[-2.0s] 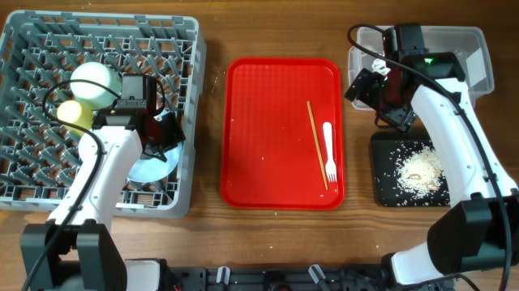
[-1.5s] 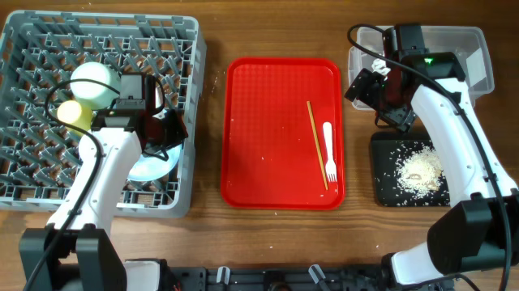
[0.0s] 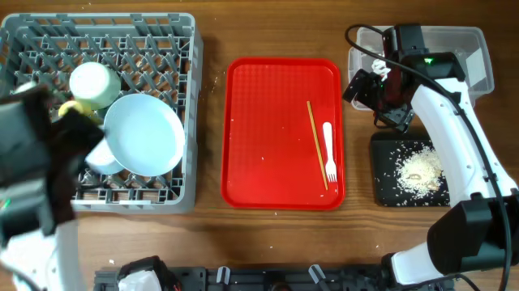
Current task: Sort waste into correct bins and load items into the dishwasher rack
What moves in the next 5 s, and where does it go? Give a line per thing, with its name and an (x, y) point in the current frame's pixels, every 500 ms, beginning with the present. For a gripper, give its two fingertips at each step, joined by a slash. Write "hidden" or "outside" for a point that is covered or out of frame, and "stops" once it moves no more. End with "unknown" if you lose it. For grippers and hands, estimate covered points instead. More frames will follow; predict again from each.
light blue plate: (144, 134) (144, 134) (152, 145) (162, 158) stops
wooden chopstick: (317, 145) (317, 145) (317, 145) (317, 145) (317, 145) (317, 145) (311, 145) (277, 123) (217, 75) (181, 62) (182, 83)
robot's left gripper: (89, 122)/(89, 122) (75, 141)/(75, 141) (122, 126)/(122, 126) (107, 130)/(128, 113) (73, 176)/(101, 134) (76, 192)/(103, 149) (76, 194)/(104, 151) (78, 196)/(106, 152) (79, 198)/(107, 155) stops
robot's right gripper: (349, 98)/(385, 119) (348, 74)/(382, 96) (348, 72)/(382, 93) (348, 72)/(382, 93) (345, 55)/(374, 80) (298, 129)/(320, 131) (302, 141)/(317, 139) (284, 142)/(285, 142) (211, 52)/(212, 52) (186, 59)/(186, 59) (175, 78)/(190, 78)

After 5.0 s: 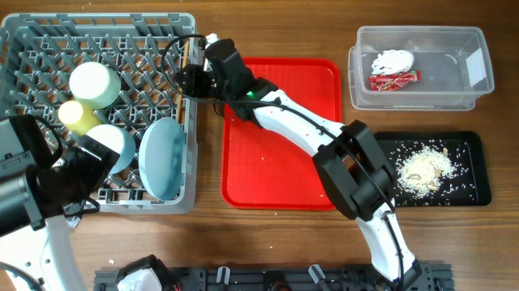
wooden chopstick: (182, 83) (179, 94) (176, 103) stops
white plastic fork: hidden hidden (329, 152) (328, 152) (321, 147) (265, 95) (198, 49) (184, 85) (185, 103) stops
robot's right gripper: (175, 78)/(190, 78) (237, 55)/(273, 61) (322, 126)/(347, 129) (319, 154)/(336, 154) (324, 153)/(325, 153) (268, 56)/(269, 56) (189, 51)/(190, 52) (179, 84)/(181, 85) (176, 76)/(191, 80) (304, 77)/(342, 95) (323, 138)/(372, 145)

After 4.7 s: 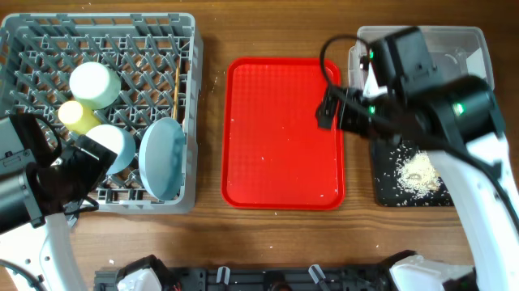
robot's right gripper: (318, 115)/(365, 126) (322, 135)/(371, 140) (324, 125)/(373, 123) (365, 140)/(406, 142) (370, 152)/(408, 152) (370, 150)/(404, 150) (374, 149)/(412, 148) stops

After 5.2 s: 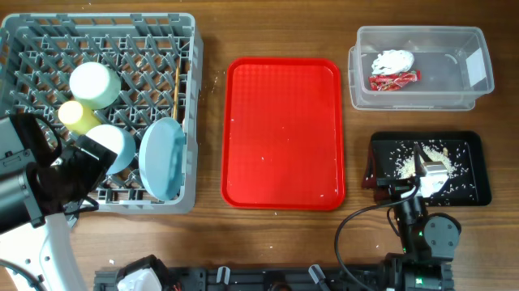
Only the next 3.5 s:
robot's left gripper: (77, 199)/(106, 156) (77, 199)/(106, 156) (102, 159)/(139, 130) (136, 155)/(173, 145) (136, 156)/(172, 150) stops

